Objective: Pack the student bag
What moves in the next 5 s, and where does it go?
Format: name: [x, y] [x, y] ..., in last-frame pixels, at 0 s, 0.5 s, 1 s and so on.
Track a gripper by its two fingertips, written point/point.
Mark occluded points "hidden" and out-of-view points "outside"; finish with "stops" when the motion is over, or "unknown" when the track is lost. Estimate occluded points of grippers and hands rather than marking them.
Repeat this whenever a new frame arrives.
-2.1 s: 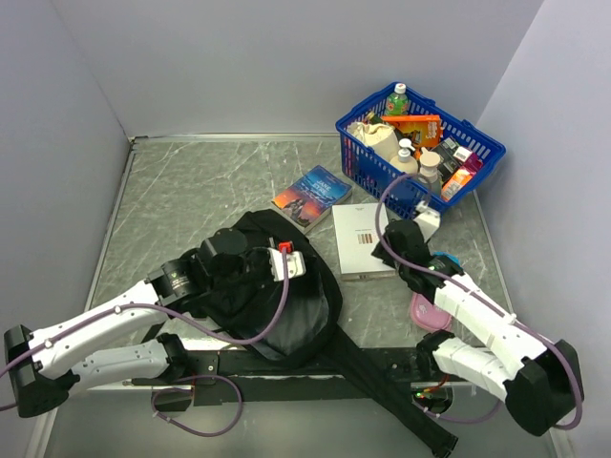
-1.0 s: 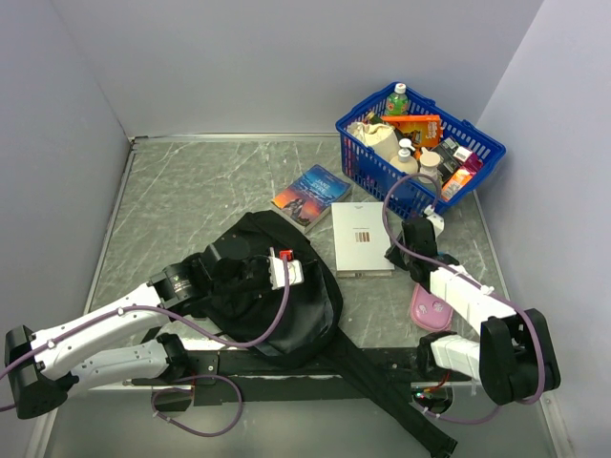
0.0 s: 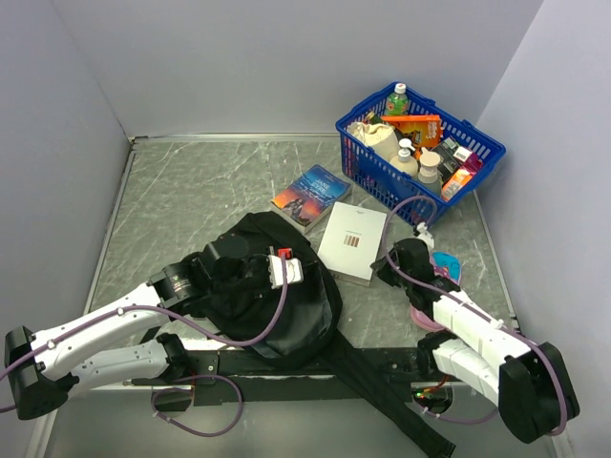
white hardcover book: [351, 243] [359, 259] [366, 274] [369, 275] [369, 276] [368, 276] [362, 262] [349, 272] [329, 307] [309, 299] [288, 283]
black backpack: [274, 295] [274, 295] [274, 295] [274, 295] [274, 295] [274, 295] [273, 295] [271, 295] [269, 294] [267, 291] [265, 284]
robot's left gripper: [293, 273]/[293, 273] [293, 271]/[293, 271] [294, 270]/[294, 270] [293, 270]/[293, 270] [293, 269]/[293, 269] [293, 269]/[293, 269] [291, 262]/[291, 262] [291, 251]/[291, 251] [294, 243]/[294, 243] [298, 264]/[298, 264] [316, 269]/[316, 269]
robot's right gripper: [373, 265]/[373, 265] [378, 237]/[378, 237] [384, 223]/[384, 223] [355, 240]/[384, 243] [354, 254]/[383, 251] [350, 268]/[379, 261] [357, 245]/[373, 243] [346, 273]/[359, 276] [328, 300]/[338, 305] [315, 279]/[326, 286] [302, 262]/[311, 271]

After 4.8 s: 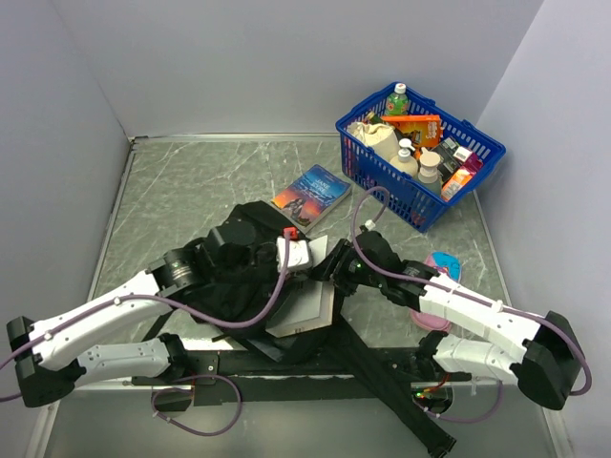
white hardcover book: [298, 289] [282, 279] hidden hidden hidden [239, 275] [231, 271] [225, 273] [220, 276] stops
black backpack: [266, 288] [263, 282] [261, 285] [260, 290] [256, 291] [249, 292] [240, 284] [235, 284] [231, 289] stops
robot's left gripper: [307, 277]/[307, 277] [324, 242]/[324, 242] [305, 241]/[305, 241] [297, 243]/[297, 243] [294, 238]/[294, 238] [244, 242]/[244, 242] [225, 196]/[225, 196] [223, 197]/[223, 197] [225, 201]/[225, 201] stops
robot's right gripper: [310, 273]/[320, 281] [282, 250]/[290, 257] [254, 262]/[269, 270] [276, 274]/[285, 276] [250, 280]/[259, 280] [311, 210]/[328, 209] [311, 265]/[328, 266] [283, 280]/[302, 277] [284, 285]/[297, 282] [288, 282]/[288, 282] [343, 265]/[343, 265]

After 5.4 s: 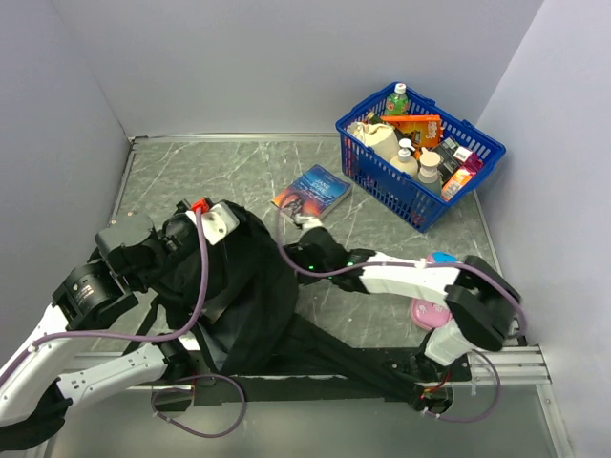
robot's right gripper: [283, 276]/[299, 272] [277, 292]/[294, 290] [277, 303]/[292, 305] [279, 292]/[290, 295] [276, 290]/[285, 293] [281, 293]/[281, 293] [325, 266]/[325, 266] [287, 292]/[298, 296] [275, 291]/[284, 295] [274, 290]/[281, 294] [275, 290]/[277, 291]

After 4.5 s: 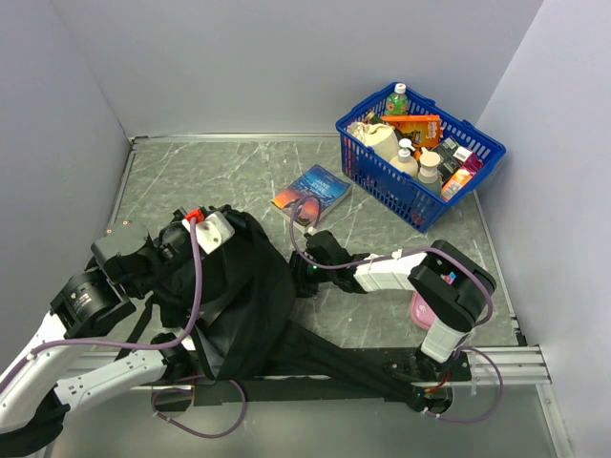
floral Little Women book: hidden hidden hidden [309, 253] [333, 253] [348, 252] [349, 251] [349, 248] [349, 245] [353, 251] [354, 253]
robot's left gripper: [226, 210]/[226, 210] [224, 210]/[224, 210] [224, 209]/[224, 209] [224, 208]/[224, 208] [253, 242]/[253, 242] [267, 252]/[267, 252] stops
robot's right gripper: [274, 290]/[281, 294] [275, 290]/[277, 291] [277, 289]/[277, 289] [316, 273]/[316, 273] [364, 265]/[364, 265] [373, 246]/[390, 258] [344, 267]/[360, 281] [349, 255]/[362, 271] [350, 259]/[353, 262] [377, 254]/[377, 254] [372, 259]/[381, 266]

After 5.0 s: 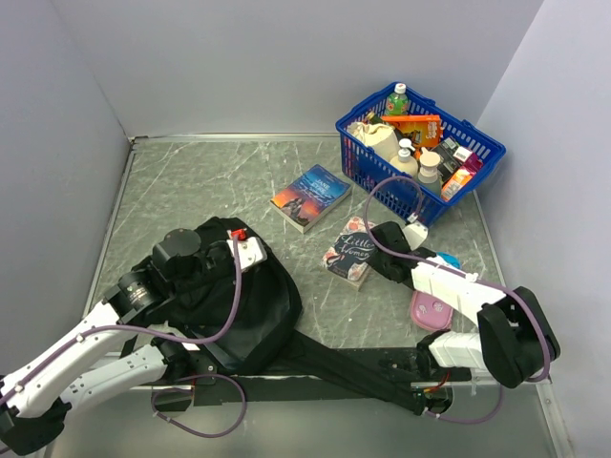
floral Little Women book: [354, 253] [354, 251] [353, 250] [353, 250] [353, 249] [353, 250] [353, 250] [349, 247] [345, 245] [341, 241] [336, 238]
robot's right gripper: [373, 259]/[382, 266] [363, 256]/[371, 262] [367, 262]/[374, 270] [368, 251]/[381, 270] [364, 247]/[376, 264] [366, 243]/[382, 261] [360, 247]/[376, 266] [355, 239]/[370, 257] [350, 232]/[365, 249] [347, 238]/[360, 253] [349, 243]/[353, 247]

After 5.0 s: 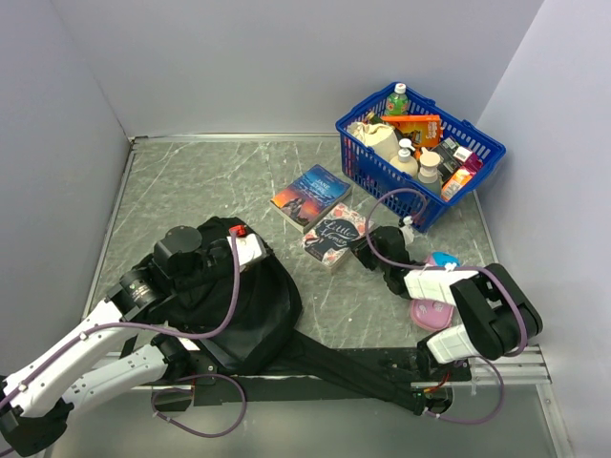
robot's left gripper: [269, 254]/[269, 254] [268, 255]/[268, 255] [268, 253]/[268, 253] [259, 222]/[259, 222] [263, 234]/[263, 234] [258, 239]/[258, 239] [258, 241]/[258, 241] [259, 242]/[259, 242] [258, 243]/[258, 243] stops
robot's right gripper: [349, 243]/[353, 247] [350, 241]/[350, 241] [350, 233]/[350, 233] [353, 229]/[363, 239] [299, 164]/[321, 178] [269, 179]/[292, 186] [278, 192]/[300, 197] [299, 214]/[318, 215] [298, 218]/[319, 220] [306, 219]/[315, 221] [312, 221]/[312, 221]

